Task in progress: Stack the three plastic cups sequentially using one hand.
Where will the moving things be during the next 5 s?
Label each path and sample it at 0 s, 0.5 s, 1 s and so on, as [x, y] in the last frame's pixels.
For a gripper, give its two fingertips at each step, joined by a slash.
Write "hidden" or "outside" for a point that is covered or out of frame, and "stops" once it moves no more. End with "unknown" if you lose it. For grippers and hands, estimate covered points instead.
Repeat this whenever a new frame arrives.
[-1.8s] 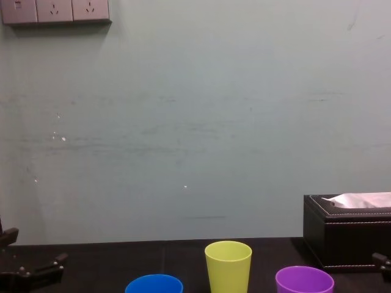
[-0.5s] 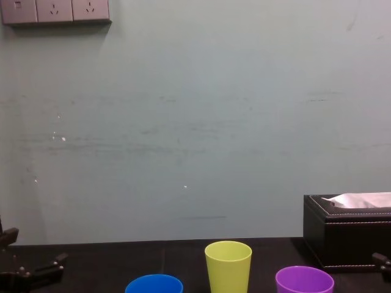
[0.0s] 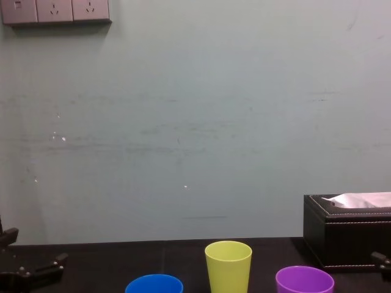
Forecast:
purple plastic cup: [304, 282] [304, 282] [304, 282] [304, 282] [304, 282] [304, 282] [305, 282] [305, 281] [305, 281] [305, 279] [292, 261]
right gripper: [374, 257]/[390, 244] [382, 272]/[390, 258] outside outside outside [300, 292]/[339, 290] [290, 292]/[331, 289] [280, 292]/[323, 288] [278, 292]/[319, 289] [277, 292]/[315, 288] [264, 272]/[300, 260]

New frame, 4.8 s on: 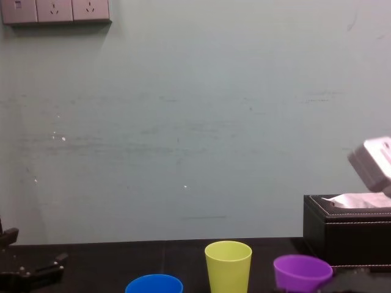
purple plastic cup: [302, 277] [276, 236] [254, 210] [236, 207] [226, 207] [226, 211] [227, 215] [226, 220] [225, 225] [228, 256] [229, 264]
right gripper: [274, 292]/[312, 281] [249, 240]/[283, 228] [228, 208]/[259, 195] [212, 204]/[241, 193] [202, 204]/[230, 193] [203, 209]/[230, 197] [203, 213]/[230, 201] [203, 218]/[230, 206] [202, 224]/[229, 212] [199, 226]/[236, 210] [200, 220]/[241, 202]

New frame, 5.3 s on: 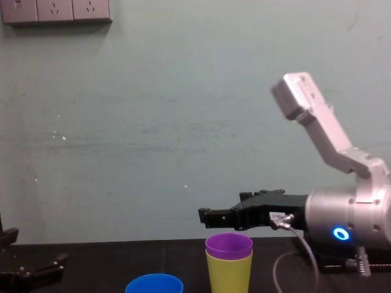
right gripper: [201, 215]/[243, 197] [199, 243]/[238, 229] [196, 271]/[233, 261] [189, 292]/[224, 288] [165, 292]/[204, 292] [146, 292]/[187, 292] [135, 292]/[174, 292] [126, 292]/[162, 292] [125, 292]/[158, 292] [124, 292]/[155, 292] [126, 292]/[154, 292]

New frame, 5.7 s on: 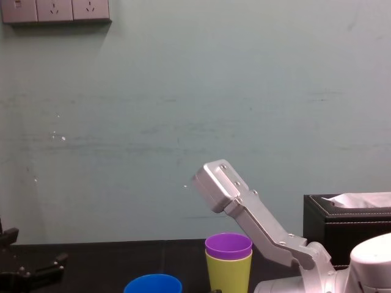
blue plastic cup: [153, 286] [163, 270] [174, 255] [185, 226] [202, 192] [219, 190] [226, 200] [225, 211] [224, 222] [225, 230] [228, 254]
right gripper: [129, 292]/[152, 292] [141, 280]/[163, 274] [153, 268]/[174, 255] [166, 239]/[185, 224] [182, 202]/[202, 191] [201, 199]/[220, 189] [207, 210]/[227, 199] [206, 221]/[226, 210] [206, 233]/[225, 221] [207, 240]/[227, 227] [205, 240]/[230, 225]

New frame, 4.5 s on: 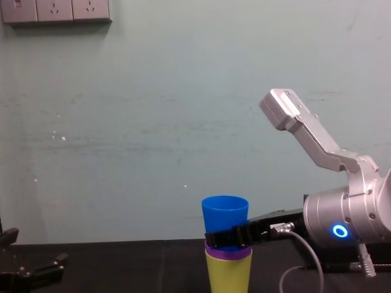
blue plastic cup: [225, 230] [228, 254] [229, 258] stops
right gripper: [207, 240]/[227, 227] [205, 240]/[230, 225] [203, 241]/[235, 224] [216, 212]/[257, 198] [271, 226]/[320, 212] [309, 246]/[366, 234] [312, 252]/[369, 240] stops

